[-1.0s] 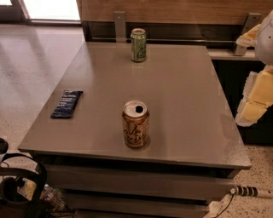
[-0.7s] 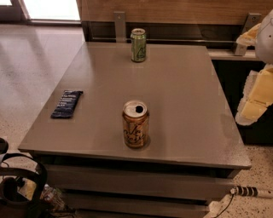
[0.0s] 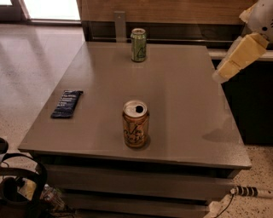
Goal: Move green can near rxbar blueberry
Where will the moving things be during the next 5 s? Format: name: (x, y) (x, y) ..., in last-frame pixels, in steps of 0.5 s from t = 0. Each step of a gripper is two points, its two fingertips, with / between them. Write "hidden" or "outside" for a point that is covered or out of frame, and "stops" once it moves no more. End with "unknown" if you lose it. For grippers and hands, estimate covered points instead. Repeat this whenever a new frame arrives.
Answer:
robot gripper: (217, 79)/(241, 16) (199, 62)/(231, 10) (182, 46)/(222, 3) (176, 47)/(214, 6) (159, 48)/(190, 14) (146, 51)/(175, 22) (138, 52)/(165, 26) (134, 52)/(160, 29) (127, 51)/(153, 29) (127, 45)/(138, 33) (126, 43)/(132, 35)

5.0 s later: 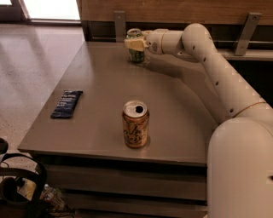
green soda can: (136, 46) (134, 46) (134, 46) (132, 43) (121, 52) (109, 63) (99, 74) (89, 85) (85, 89) (84, 90) (83, 91)
robot gripper: (126, 43)/(132, 35) (125, 43)/(131, 35) (124, 43)/(130, 35) (121, 40)/(128, 32) (109, 48)/(117, 39) (96, 60)/(105, 49) (87, 73)/(96, 60) (77, 86)/(87, 70) (73, 90)/(83, 74) (71, 93)/(81, 73) (70, 101)/(81, 68)

